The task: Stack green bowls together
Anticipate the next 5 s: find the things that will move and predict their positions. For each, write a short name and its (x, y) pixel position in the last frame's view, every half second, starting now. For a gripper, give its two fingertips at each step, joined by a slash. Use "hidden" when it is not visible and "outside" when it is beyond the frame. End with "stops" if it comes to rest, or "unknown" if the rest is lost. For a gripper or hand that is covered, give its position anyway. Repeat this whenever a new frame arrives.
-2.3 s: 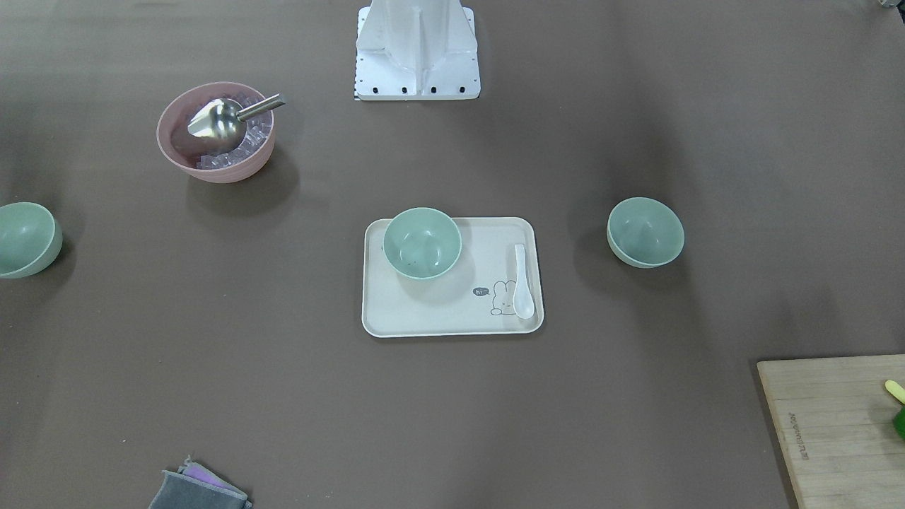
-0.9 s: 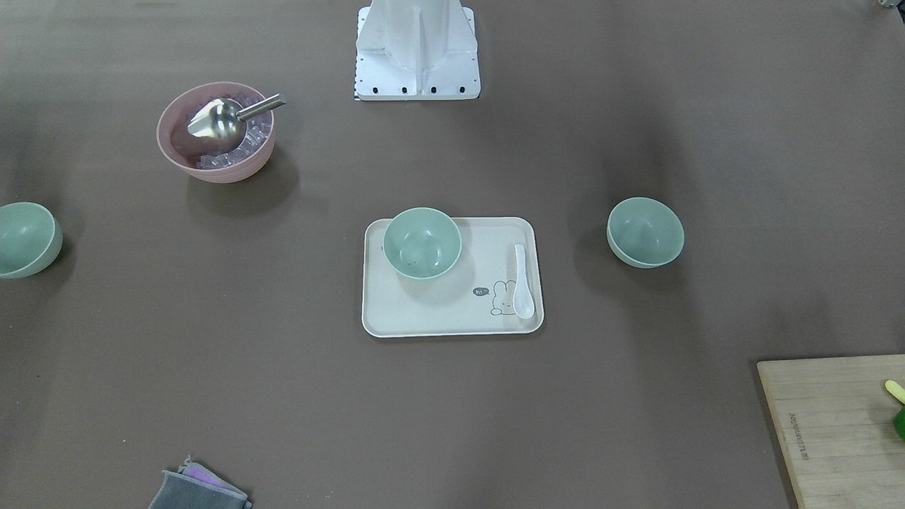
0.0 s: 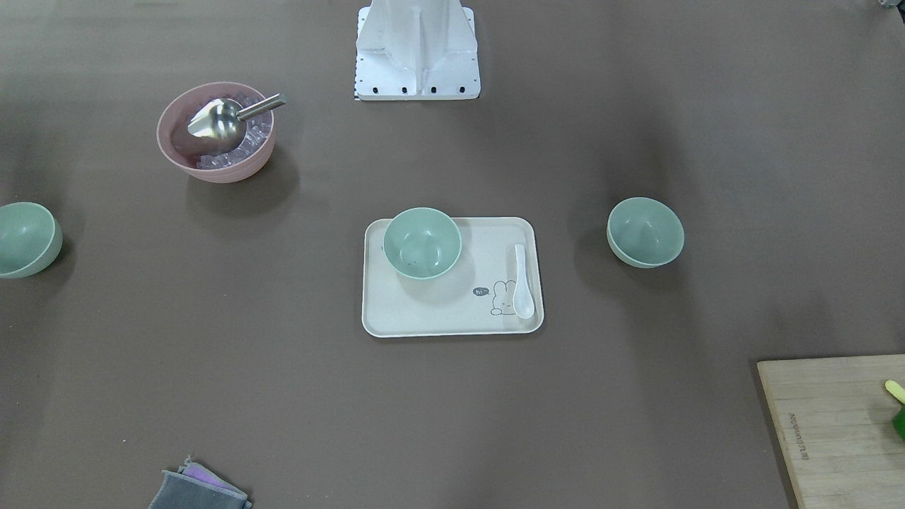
robot's left gripper: outside outside outside outside outside/(855, 228) (790, 247)/(738, 245) (744, 245)/(694, 244) (709, 235)/(664, 232) (693, 237)/(665, 235) (688, 237)/(667, 235) (677, 235)/(675, 235)

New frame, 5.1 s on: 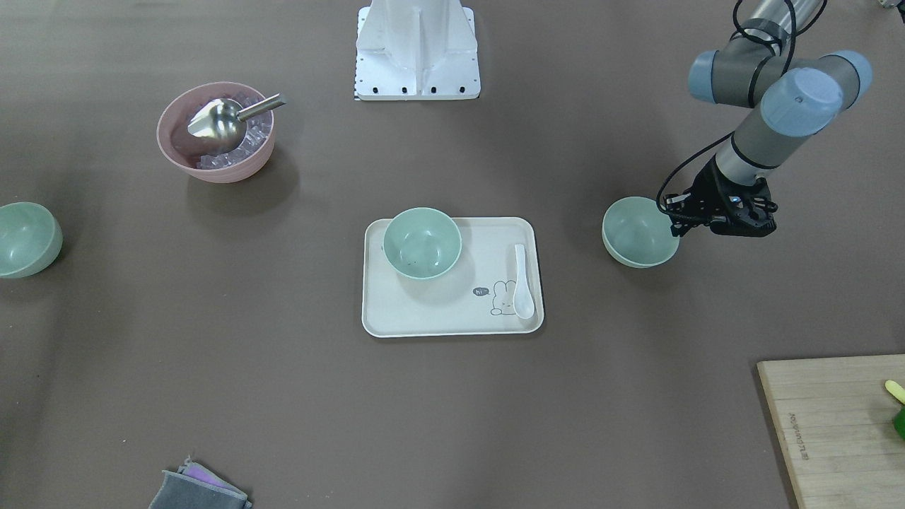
green bowl: (641, 232) (631, 230) (622, 228) (621, 228) (621, 228) (621, 228) (620, 228) (617, 228) (614, 229) (611, 229) (603, 229)
robot's left gripper: (675, 233)/(673, 233) (673, 224)/(671, 224) (660, 228)/(658, 228) (659, 229)/(657, 229) (659, 229)/(657, 229) (659, 229)/(657, 229) (658, 229)/(656, 229) (658, 229)/(656, 228) (653, 230)/(651, 230) stops

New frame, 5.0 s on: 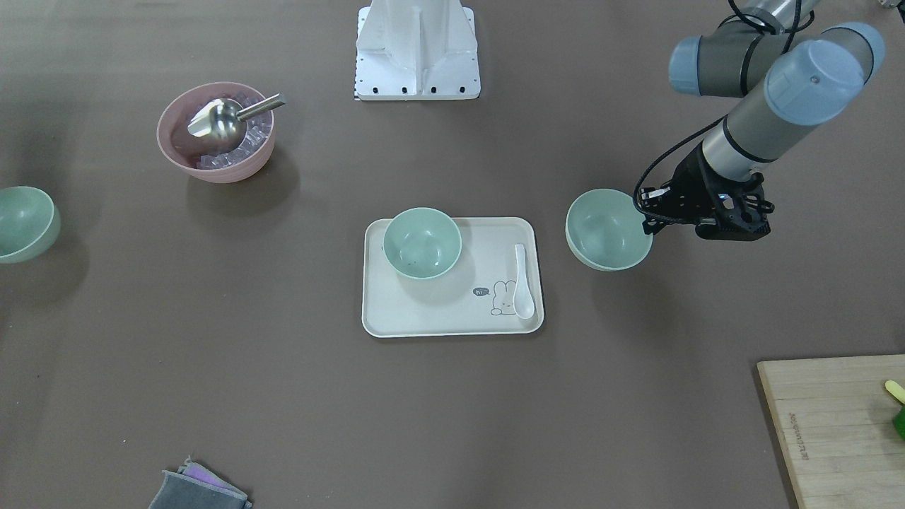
green bowl: (609, 229) (540, 227) (472, 225) (434, 227) (420, 231) (420, 233) (420, 236) (420, 238) stops
robot's left gripper: (648, 230)/(646, 230) (594, 226)/(592, 226) (513, 218)/(511, 218) (472, 220)/(470, 220) (458, 223)/(456, 224) (456, 224)/(454, 225) (457, 227)/(455, 228) (457, 231)/(455, 231) stops

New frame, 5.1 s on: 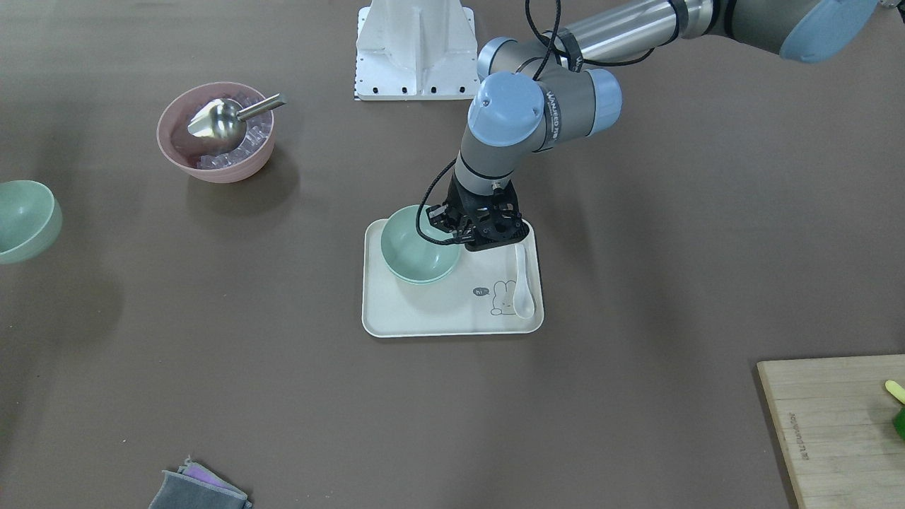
green bowl: (16, 222) (16, 222) (16, 222) (24, 214) (44, 195) (79, 181) (183, 188) (287, 195) (385, 203) (409, 214) (414, 220)
robot's left gripper: (458, 236)/(456, 236) (458, 236)/(456, 237) (459, 237)/(457, 238) (472, 238)/(448, 243) (506, 238)/(456, 245) (609, 251)/(557, 253) (702, 254)/(648, 252) (728, 254)/(675, 251) stops
robot's right gripper: outside outside outside outside outside (32, 170)/(29, 170) (194, 163)/(191, 163) (295, 183)/(292, 183) (343, 205)/(340, 205) (370, 217)/(367, 218) (379, 227)/(377, 227)

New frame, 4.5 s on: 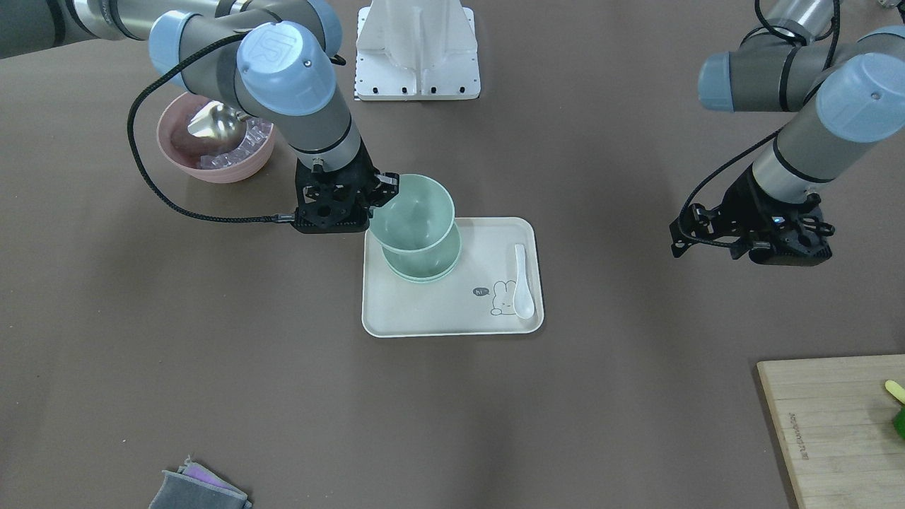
green bowl: (410, 215) (415, 220) (419, 226) (423, 231) (421, 232) stops
robot's right gripper: (371, 218)/(368, 218) (379, 228)/(377, 228) (384, 231)/(382, 231) (384, 234)/(381, 234) (382, 236)/(380, 236) (385, 239)/(382, 239) stops

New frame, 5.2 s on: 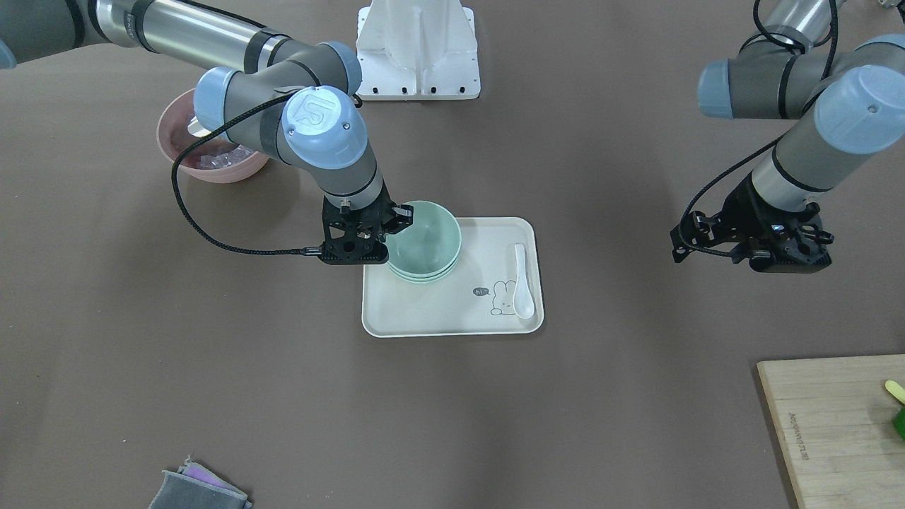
robot's left gripper: (730, 259)/(677, 258) (731, 259)/(677, 258) (731, 260)/(677, 258) (731, 260)/(678, 259) (731, 260)/(678, 259) (731, 260)/(678, 259) (749, 262)/(695, 262) (785, 265)/(729, 267) (830, 261)/(775, 263) (901, 248)/(844, 247) outside
robot's right gripper: (383, 244)/(381, 244) (383, 244)/(381, 244) (384, 245)/(381, 245) (383, 247)/(381, 247) (387, 248)/(380, 249) (408, 244)/(363, 245) (384, 237)/(326, 238) (213, 253)/(147, 252) outside outside outside

